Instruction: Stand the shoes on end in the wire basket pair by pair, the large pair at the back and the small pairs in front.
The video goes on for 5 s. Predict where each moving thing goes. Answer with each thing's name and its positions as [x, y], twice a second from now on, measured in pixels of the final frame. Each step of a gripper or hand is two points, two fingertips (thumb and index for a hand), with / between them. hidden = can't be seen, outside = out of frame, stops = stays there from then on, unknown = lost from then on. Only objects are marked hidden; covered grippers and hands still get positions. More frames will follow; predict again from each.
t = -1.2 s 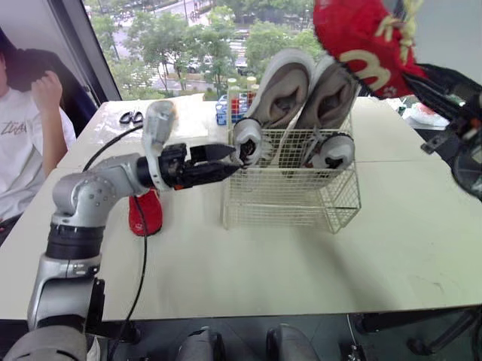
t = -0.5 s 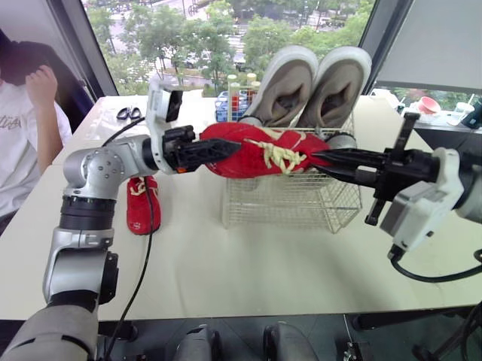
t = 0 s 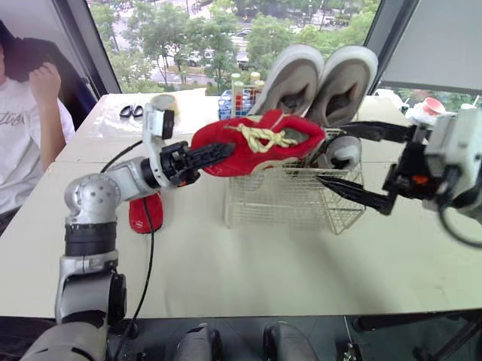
small red shoe with yellow laces: [256, 143] [271, 127] [275, 132] [332, 152] [340, 183] [344, 188] [351, 187] [354, 188] [357, 190] stops
small red shoe with yellow laces: [146, 199] [146, 199] [146, 199] [146, 199] [146, 199] [146, 199] [146, 199] [182, 174] [226, 142] [265, 122] [282, 152]
left gripper: [235, 147]/[230, 144] [247, 137]/[242, 136] [253, 141]/[248, 139] [238, 179]/[229, 167] [227, 186]/[216, 172] [192, 161]/[167, 154] [163, 179]/[152, 169] [191, 166]/[178, 158] [232, 142]/[213, 139] [269, 126]/[244, 128] [286, 160]/[259, 140]
right gripper: [316, 178]/[334, 126] [278, 139]/[285, 138] [271, 124]/[279, 125] [322, 152]/[329, 144] [328, 201]/[336, 184] [363, 189]/[369, 148] [336, 196]/[332, 139] [330, 202]/[328, 146] [335, 205]/[338, 153] [338, 210]/[344, 161] [334, 205]/[341, 157]
human hand on the right: [31, 76]/[44, 65] [33, 74]/[46, 64] [33, 73]/[45, 63] [29, 73]/[42, 62] [30, 69]/[42, 59] [30, 69]/[43, 59] [33, 67]/[45, 56] [36, 66]/[48, 55] [39, 65]/[52, 55] stops

